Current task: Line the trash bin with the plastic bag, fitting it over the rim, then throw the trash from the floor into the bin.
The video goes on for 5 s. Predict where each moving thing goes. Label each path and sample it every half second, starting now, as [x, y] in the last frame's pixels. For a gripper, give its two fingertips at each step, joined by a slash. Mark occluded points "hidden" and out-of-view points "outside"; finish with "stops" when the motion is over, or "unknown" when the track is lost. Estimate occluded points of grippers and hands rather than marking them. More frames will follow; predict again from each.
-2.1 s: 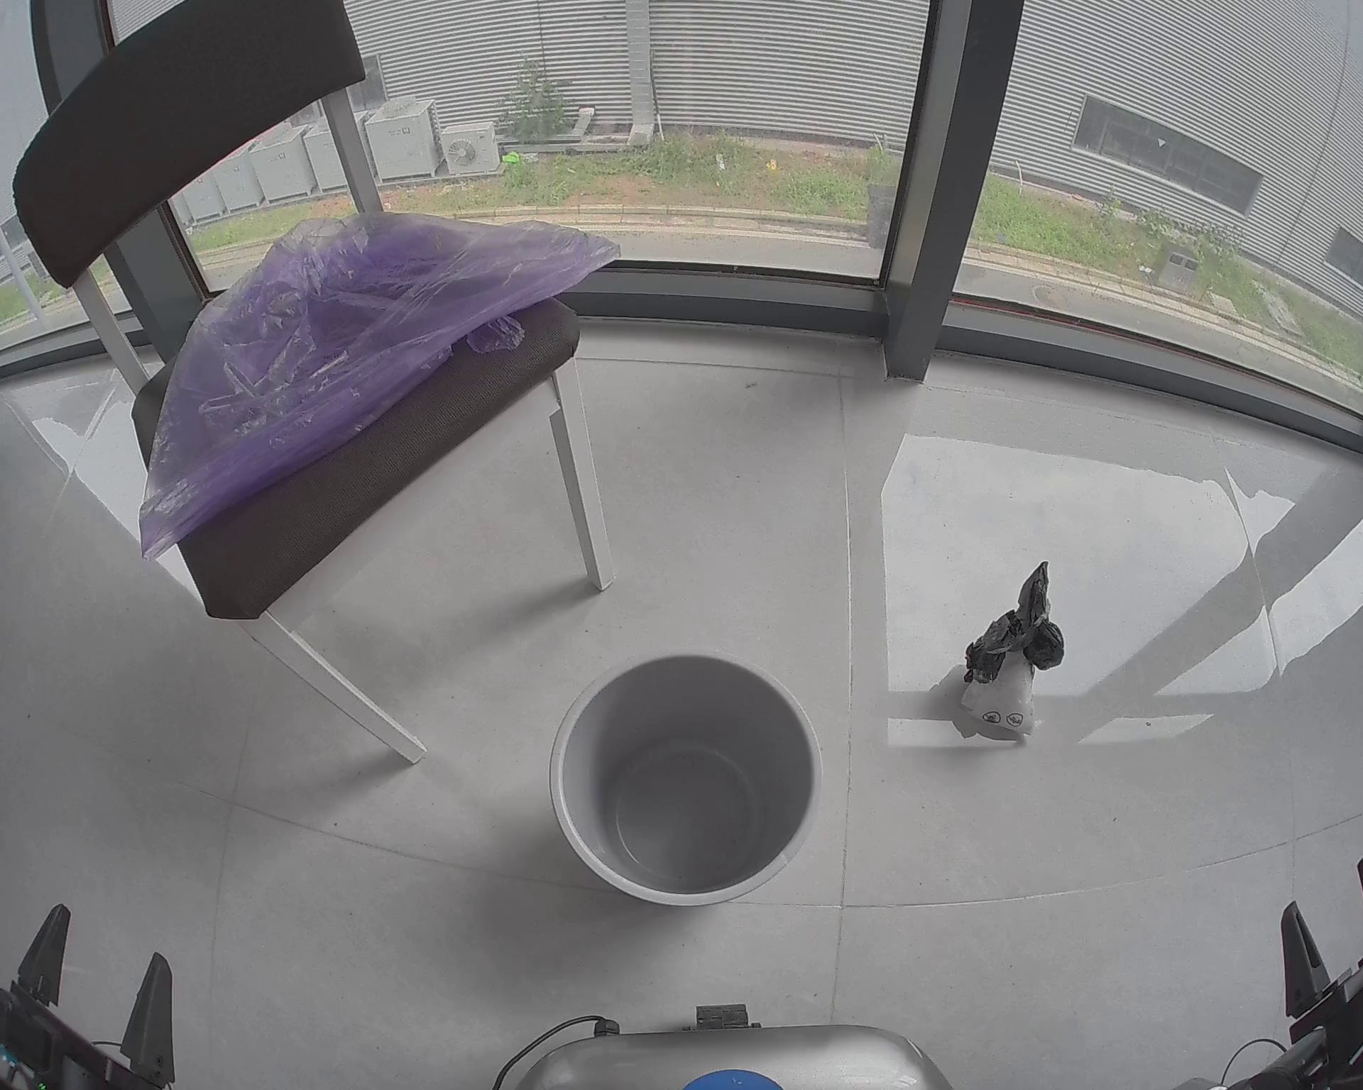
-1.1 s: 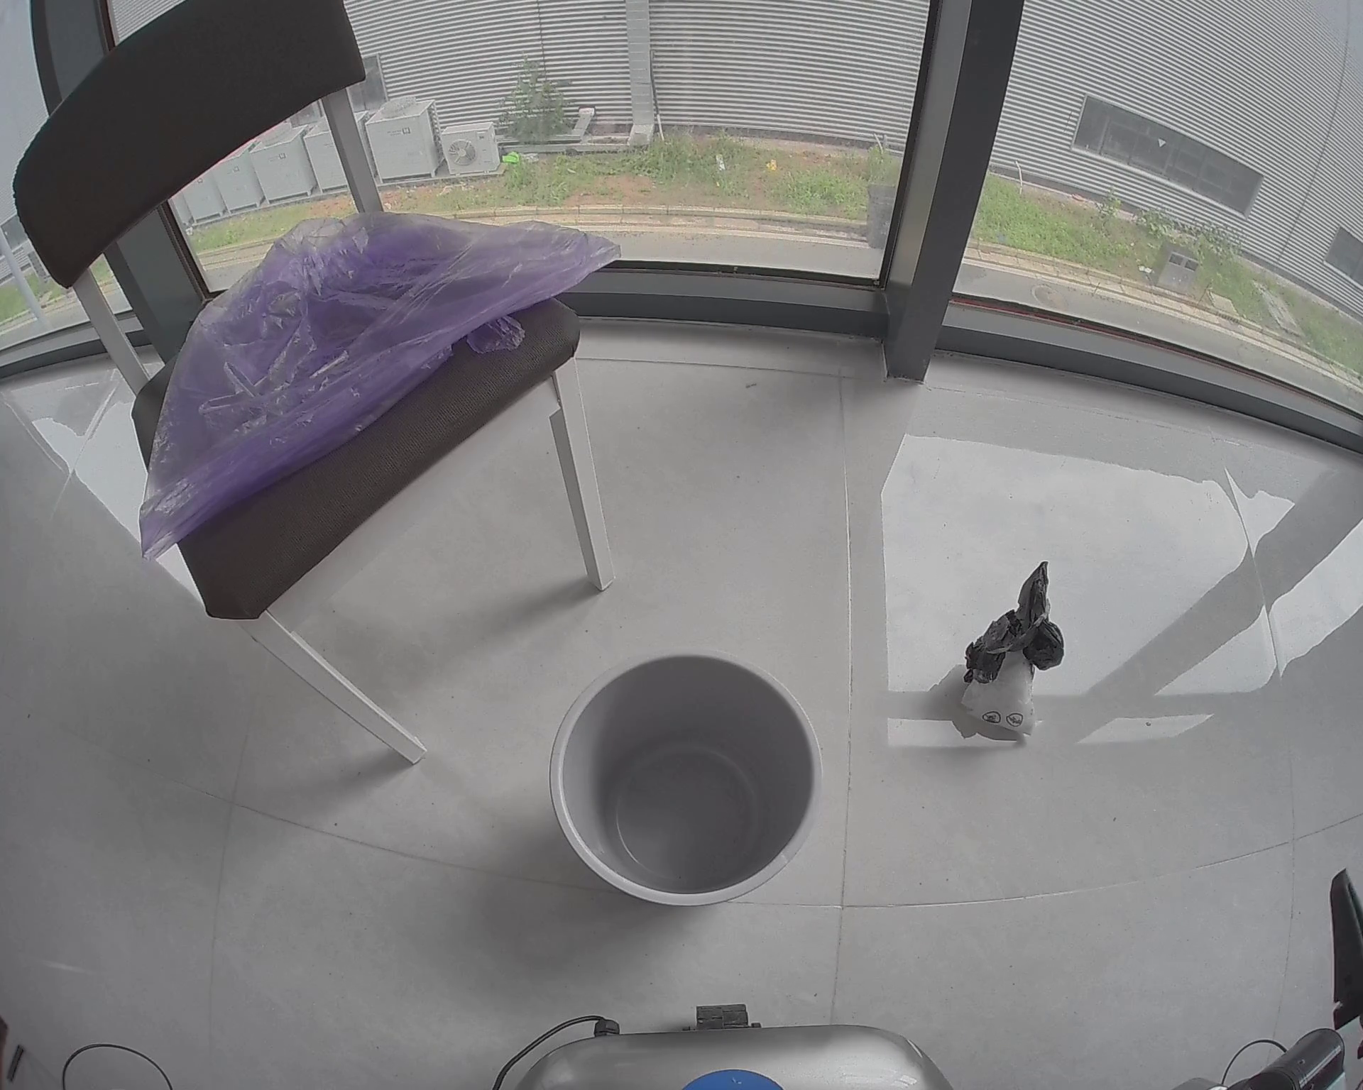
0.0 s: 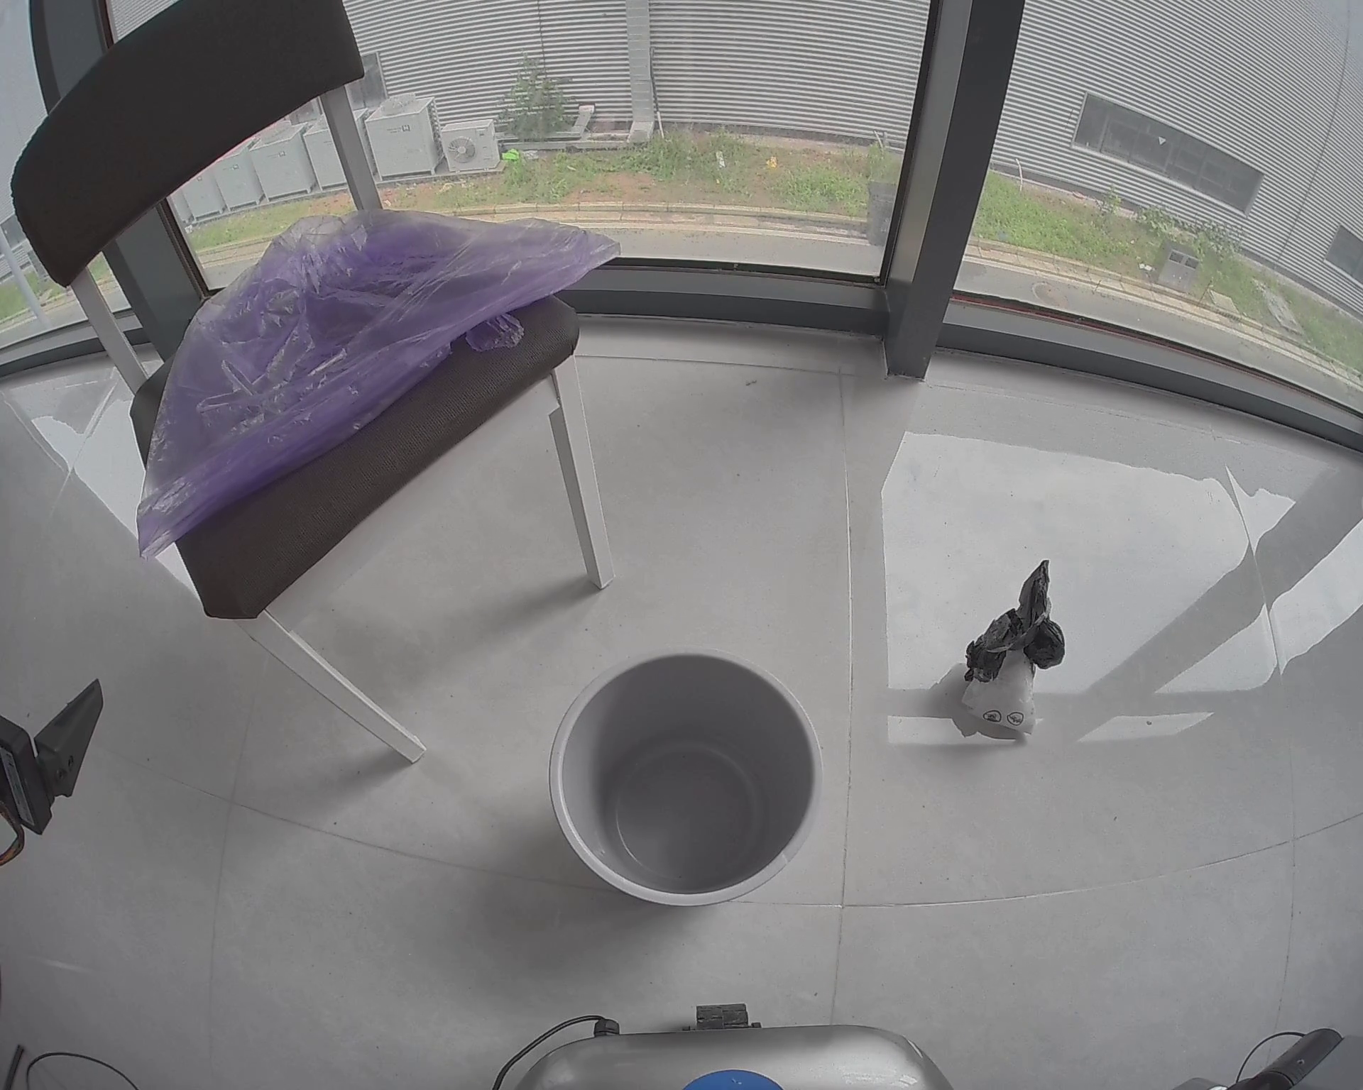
robot's left gripper: outside/[100, 699] [8, 677]/[111, 727] [1, 671]/[105, 727] outside/[90, 633] [49, 523]/[137, 563] [80, 531]/[166, 565] [83, 507]/[170, 535] [90, 515]/[177, 543] [92, 512]/[178, 540] [84, 488]/[174, 511] [88, 495]/[182, 524]
robot's right gripper: outside outside outside outside [1359, 509]/outside stops

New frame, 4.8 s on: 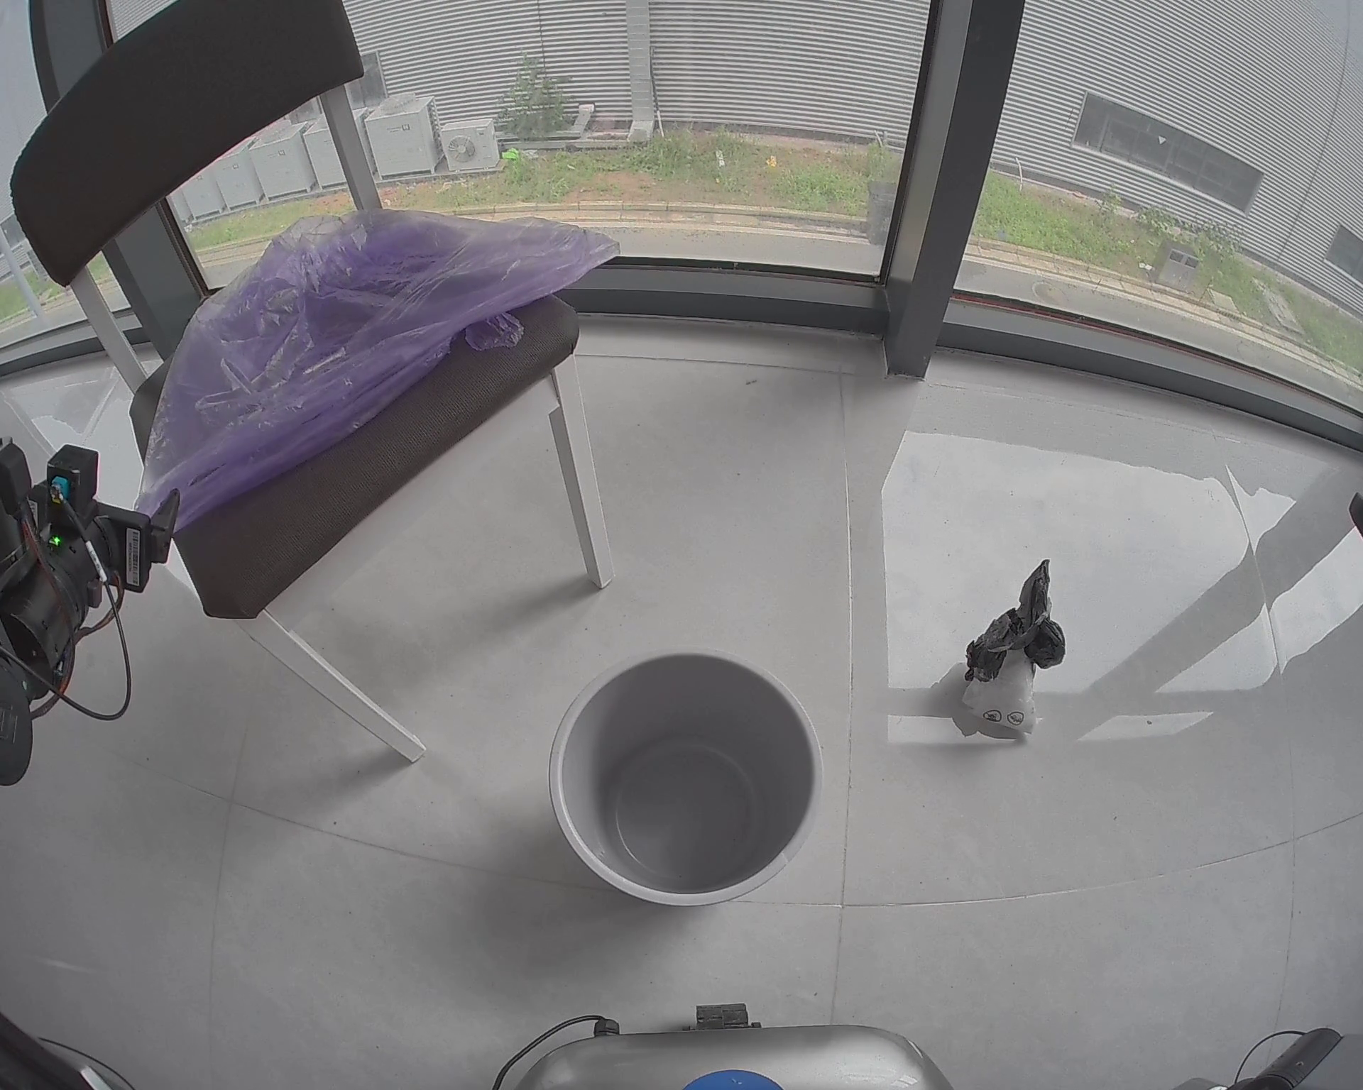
purple plastic bag: [334, 341] [334, 343] [334, 343] [333, 341] [336, 335] [359, 317] [398, 265] [435, 220] [458, 263] [454, 336] [500, 353]
robot's left gripper: [81, 478]/[175, 506] [88, 503]/[180, 533] [85, 513]/[175, 541] [113, 512]/[144, 521] [134, 506]/[138, 508] [132, 416]/[137, 417] [212, 196]/[218, 193] [303, 0]/outside outside outside outside
robot's right gripper: [1356, 503]/outside [1357, 503]/outside [1356, 505]/outside [1354, 507]/outside [1355, 507]/outside [1338, 538]/outside [1289, 627]/[1338, 602] [1239, 710]/[1295, 658] [1185, 791]/[1251, 717] [1164, 825]/[1232, 743] [1180, 737]/[1243, 692]

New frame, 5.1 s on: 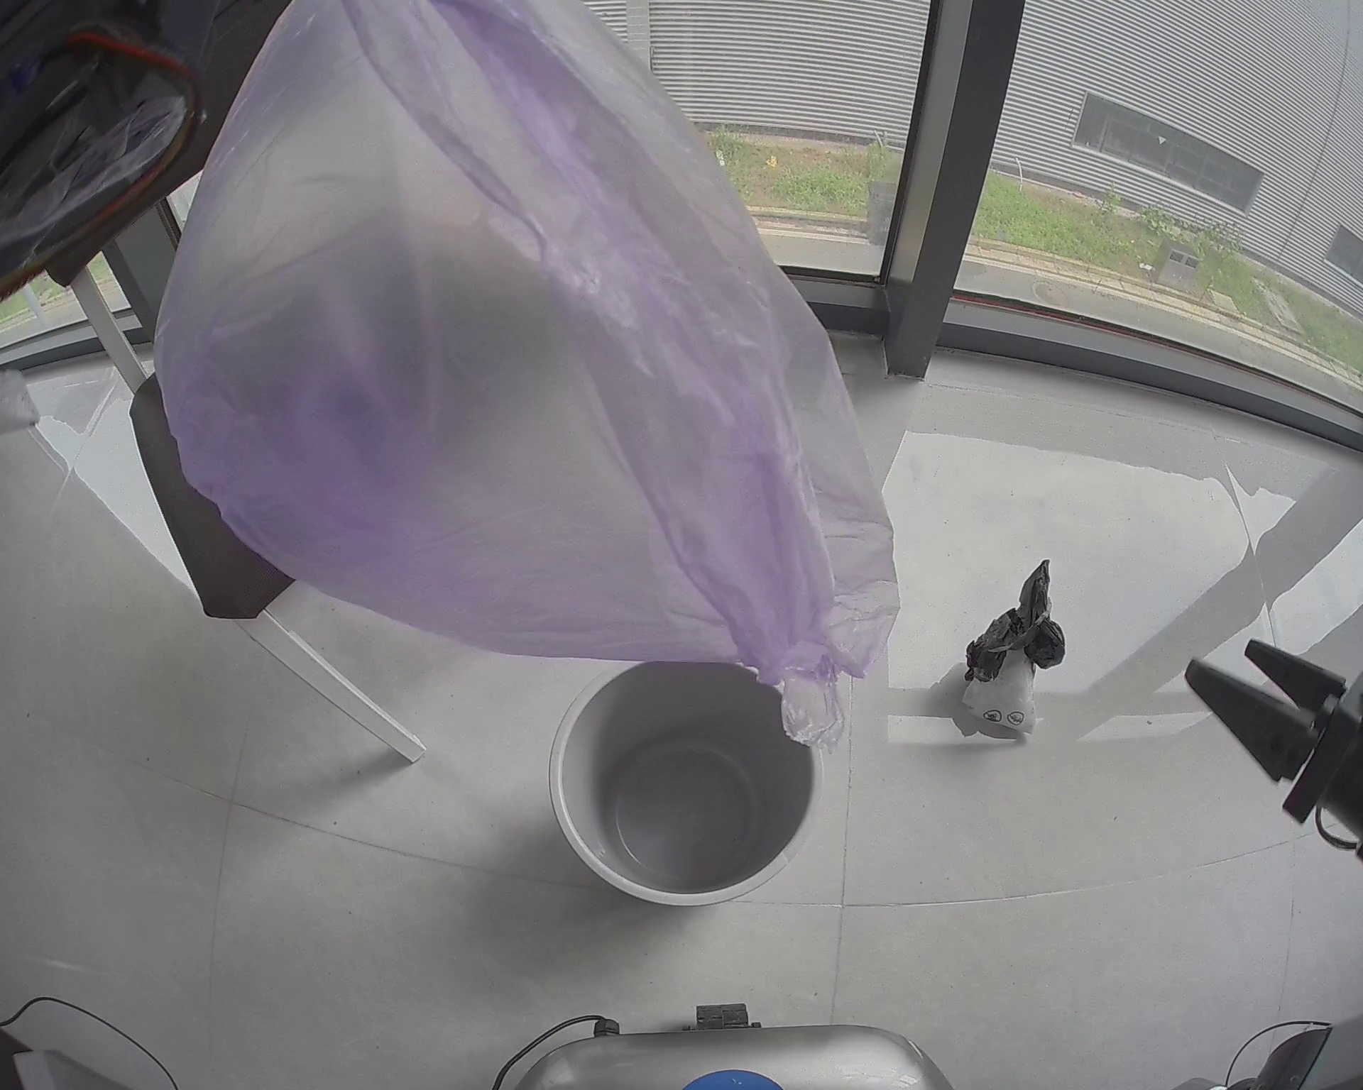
purple plastic bag: [511, 353] [543, 355] [549, 356] [547, 358] [526, 361] [520, 362] [530, 357] [544, 340] [558, 326] [560, 324] [549, 332]
robot's right gripper: [1193, 673]/[1248, 655] [1042, 682]/[1122, 679] [943, 677]/[1047, 678] [890, 670]/[1007, 673] [856, 665]/[977, 668] [814, 664]/[936, 669] [808, 644]/[928, 659] [835, 602]/[949, 627] [853, 591]/[964, 619] stops

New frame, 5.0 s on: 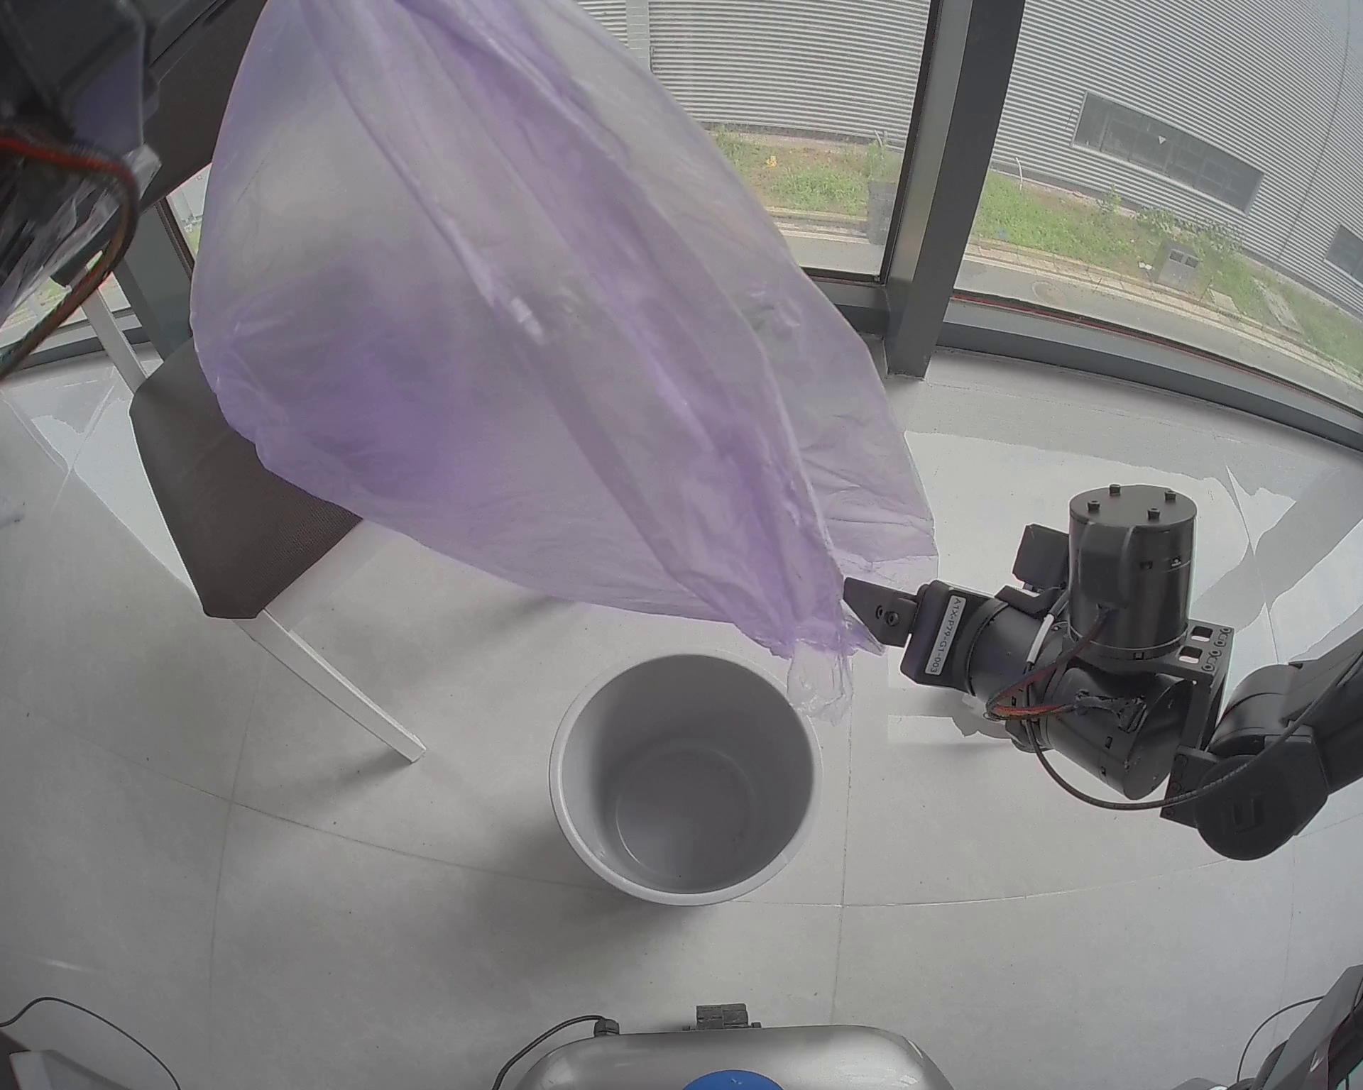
purple plastic bag: [549, 332] [573, 424] [596, 515] [735, 781] [714, 800] [694, 819] [682, 819] [685, 808] [723, 805] [726, 827] [719, 817]
robot's left gripper: outside outside [466, 187]/[474, 185] [528, 588]/[536, 591] [537, 636]/[545, 639] [485, 698]/[492, 701] [485, 750]/[491, 753] [557, 666]/[562, 667] [627, 664]/[633, 664] [612, 722]/[616, 722] [603, 722]/[607, 721]
robot's right gripper: [851, 592]/[962, 620] [899, 612]/[904, 613] [908, 653]/[913, 653] [949, 715]/[955, 714] [926, 701]/[932, 699] [875, 727]/[881, 725] [842, 742]/[848, 740] [857, 721]/[862, 720] [881, 730]/[886, 730] [866, 747]/[871, 747] [847, 718]/[852, 718]

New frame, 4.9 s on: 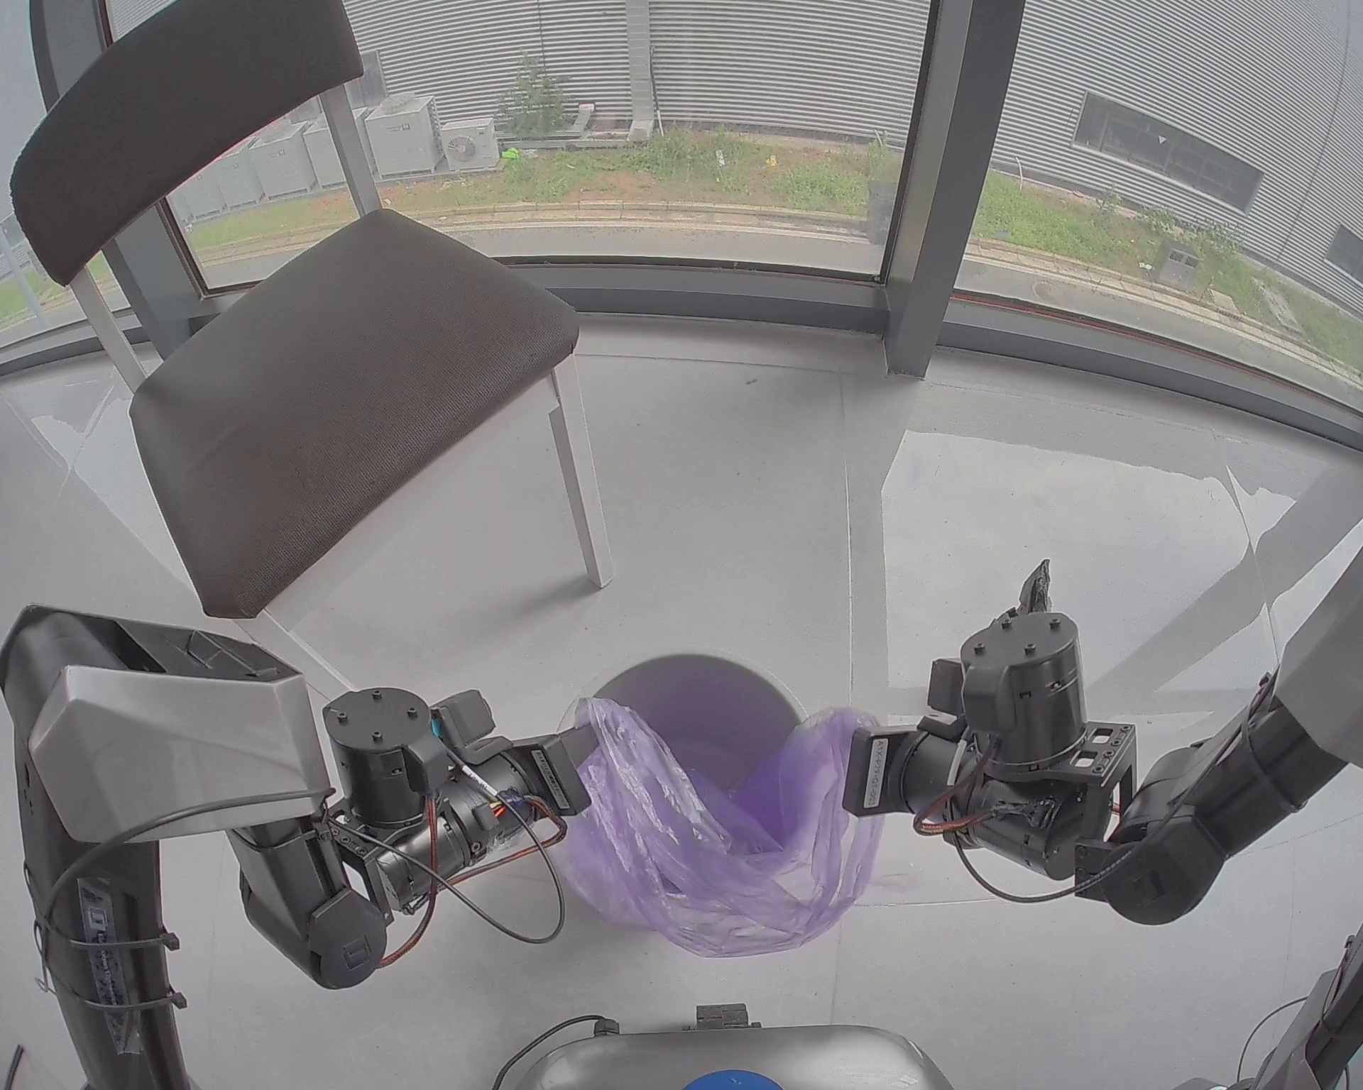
purple plastic bag: [718, 832] [724, 756] [747, 762] [741, 781] [719, 778] [696, 775] [704, 792] [709, 812] [710, 828] [714, 839] [711, 848]
robot's left gripper: [605, 735]/[609, 734] [597, 649]/[600, 647] [657, 671]/[660, 669] [652, 688]/[656, 686] [603, 687]/[607, 686] [564, 688]/[568, 688] [557, 701]/[561, 701] [528, 725]/[532, 726] [504, 772]/[508, 773] [497, 776]/[501, 777] [502, 802]/[507, 803]
robot's right gripper: [850, 740]/[855, 740] [861, 629]/[866, 629] [887, 621]/[892, 622] [838, 661]/[843, 662] [806, 664]/[811, 664] [790, 636]/[795, 637] [826, 691]/[831, 692] [895, 739]/[900, 738] [909, 802]/[914, 800] [943, 826]/[948, 824] [919, 871]/[924, 869]

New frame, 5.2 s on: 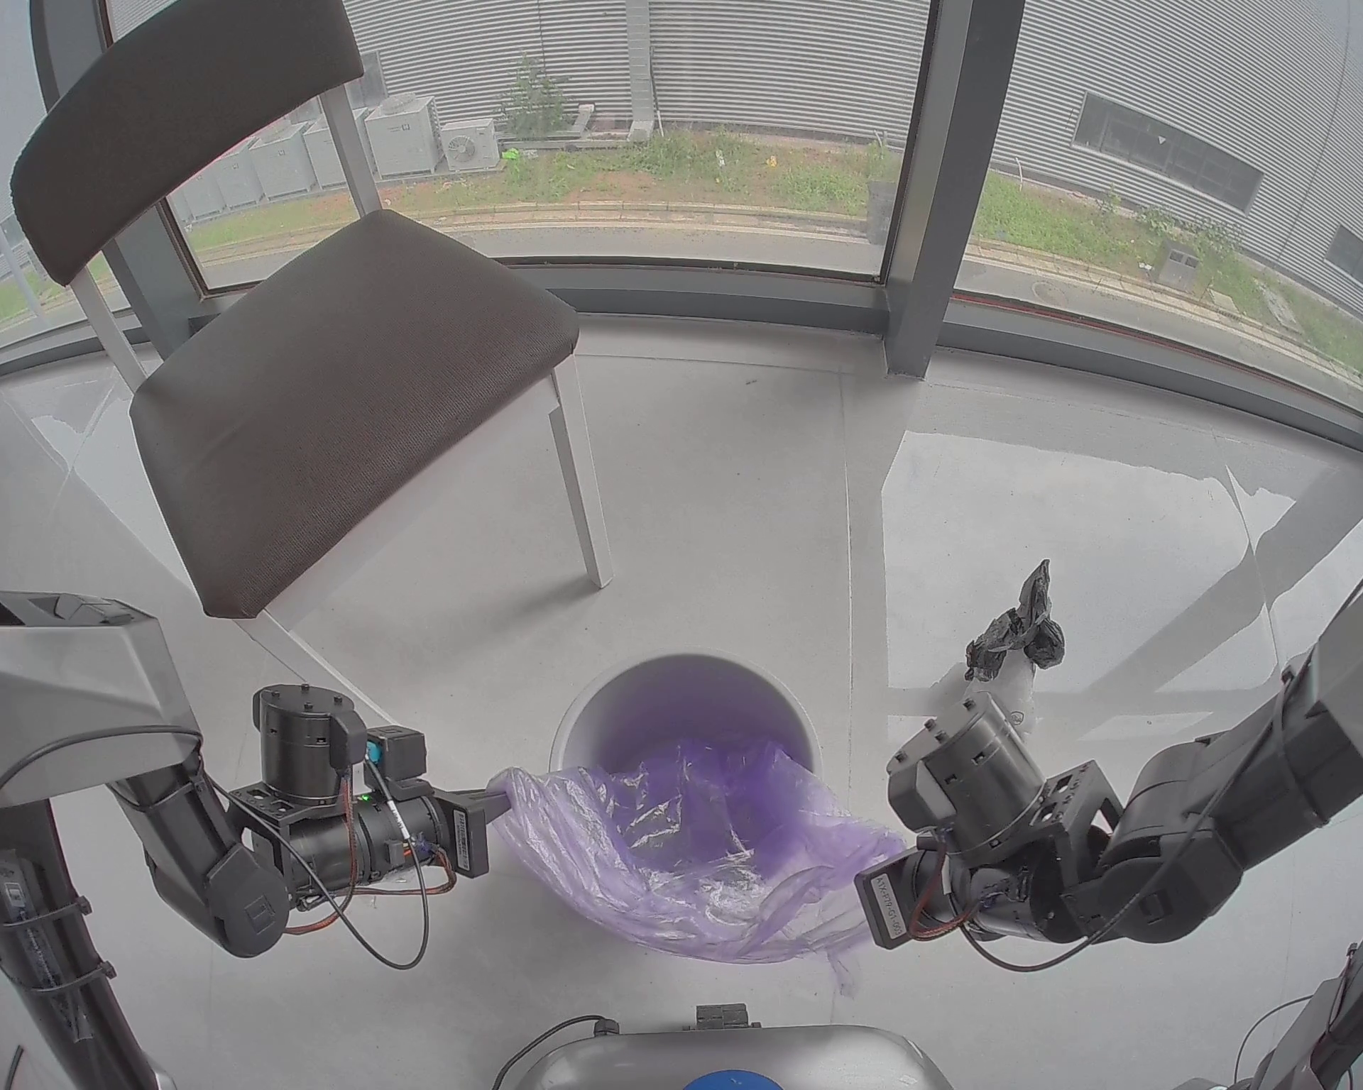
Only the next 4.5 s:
purple plastic bag: [707, 849] [698, 834] [689, 822] [684, 824] [679, 833] [677, 835] [675, 831] [678, 832] [683, 836] [689, 842]
robot's left gripper: [508, 804]/[512, 806] [508, 763]/[512, 764] [487, 751]/[491, 751] [474, 757]/[478, 758] [480, 741]/[484, 742] [497, 771]/[501, 773] [479, 746]/[483, 747] stops
robot's right gripper: [892, 871]/[897, 869] [870, 793]/[875, 792] [866, 742]/[871, 741] [907, 808]/[913, 807] [881, 834]/[886, 832] [880, 837]/[885, 835] [905, 850]/[910, 849] [908, 866]/[913, 864] [919, 884]/[924, 882] [883, 901]/[959, 861]

